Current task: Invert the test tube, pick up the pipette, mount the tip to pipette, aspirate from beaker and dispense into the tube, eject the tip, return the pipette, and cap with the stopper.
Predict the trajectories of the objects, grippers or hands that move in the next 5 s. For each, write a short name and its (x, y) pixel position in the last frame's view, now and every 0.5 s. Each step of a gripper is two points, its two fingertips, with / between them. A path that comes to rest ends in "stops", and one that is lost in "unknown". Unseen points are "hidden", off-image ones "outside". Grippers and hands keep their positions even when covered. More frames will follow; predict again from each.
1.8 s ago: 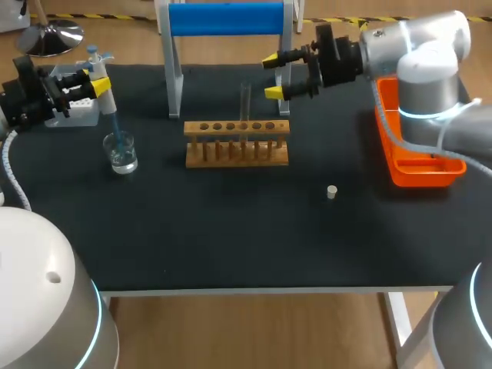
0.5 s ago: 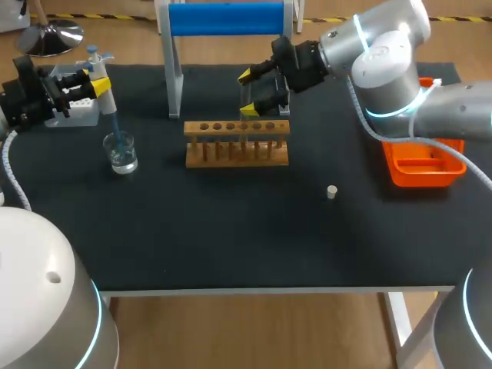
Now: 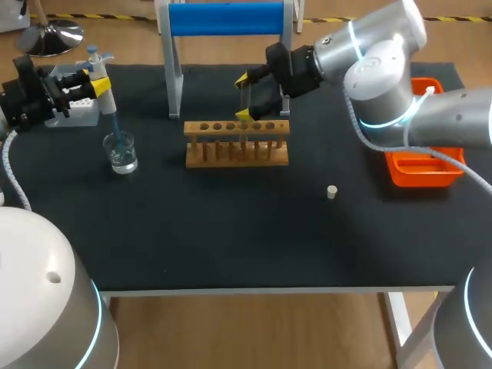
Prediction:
white and blue pipette with blue tip: (105, 95) (105, 95) (105, 95) (102, 85) (104, 61) (140, 32) (178, 5) (210, 0) (230, 0) (239, 0) (242, 0)
robot's left gripper: (104, 73)/(108, 79) (104, 73)/(108, 79) (104, 73)/(108, 79) (104, 67)/(108, 73) (105, 34)/(110, 41) (144, 1)/(148, 8) outside outside outside outside outside

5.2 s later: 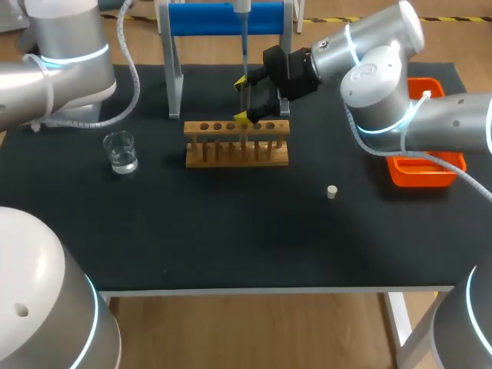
white and blue pipette with blue tip: (242, 0) (242, 2) (240, 5) (239, 7) (243, 6) (246, 8) (244, 13) (244, 15) (244, 20) (244, 25) (244, 29)
robot's left gripper: outside outside outside outside outside outside outside outside outside outside/(254, 2) outside/(254, 7)

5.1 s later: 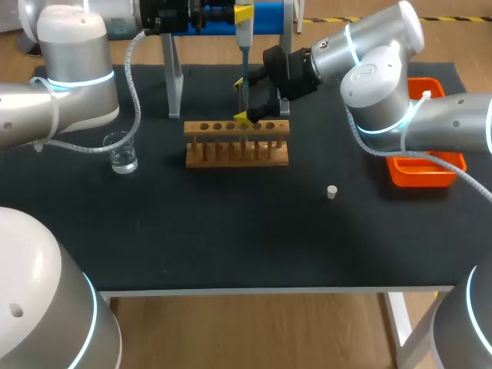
robot's right gripper: (233, 119)/(233, 90) (233, 119)/(233, 90) (233, 119)/(233, 90) (233, 119)/(233, 90) (234, 116)/(235, 88) (257, 108)/(258, 80) (284, 68)/(289, 42) (310, 15)/outside outside outside outside

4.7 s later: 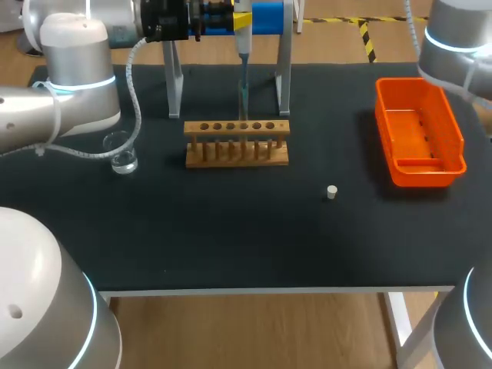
robot's right gripper: outside outside outside outside outside outside outside outside (298, 31)/(294, 5) (286, 84)/(281, 55) (263, 103)/(259, 75)

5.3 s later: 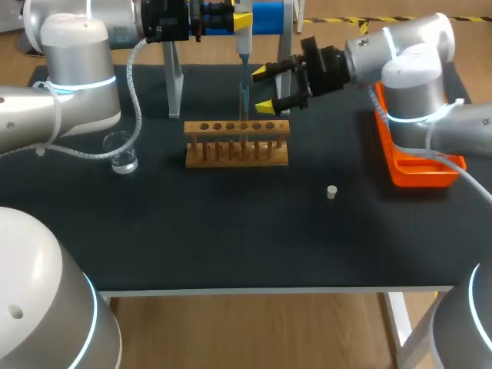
white and blue pipette with blue tip: (244, 38) (244, 38) (244, 38) (244, 38) (244, 38) (244, 35) (246, 31) (248, 24) (251, 15) (254, 5) (233, 29)
robot's left gripper: (251, 9)/(252, 15) (251, 9)/(252, 15) (251, 9)/(252, 15) (251, 9)/(252, 15) (251, 9)/(252, 15) (252, 8)/(253, 14) (255, 2)/(256, 8) outside/(258, 1) outside outside outside
robot's right gripper: (253, 107)/(250, 81) (239, 115)/(238, 89) (230, 121)/(231, 93) (226, 119)/(228, 92) stops

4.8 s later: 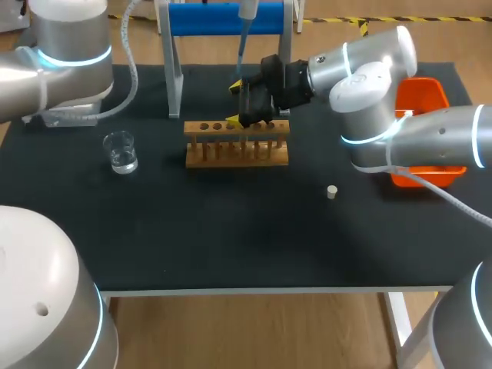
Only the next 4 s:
white and blue pipette with blue tip: (250, 3) (208, 68) (231, 110) (236, 109) (241, 109) (245, 108) stops
robot's left gripper: outside (218, 38)/(220, 46) (238, 85)/(241, 94) (255, 85)/(257, 94) stops
robot's right gripper: (225, 121)/(227, 93) (225, 121)/(227, 93) (225, 121)/(227, 93) (225, 121)/(227, 93) (233, 116)/(235, 89) (273, 109)/(272, 82) (304, 117)/(298, 87) (287, 128)/(281, 96) (270, 128)/(264, 97)

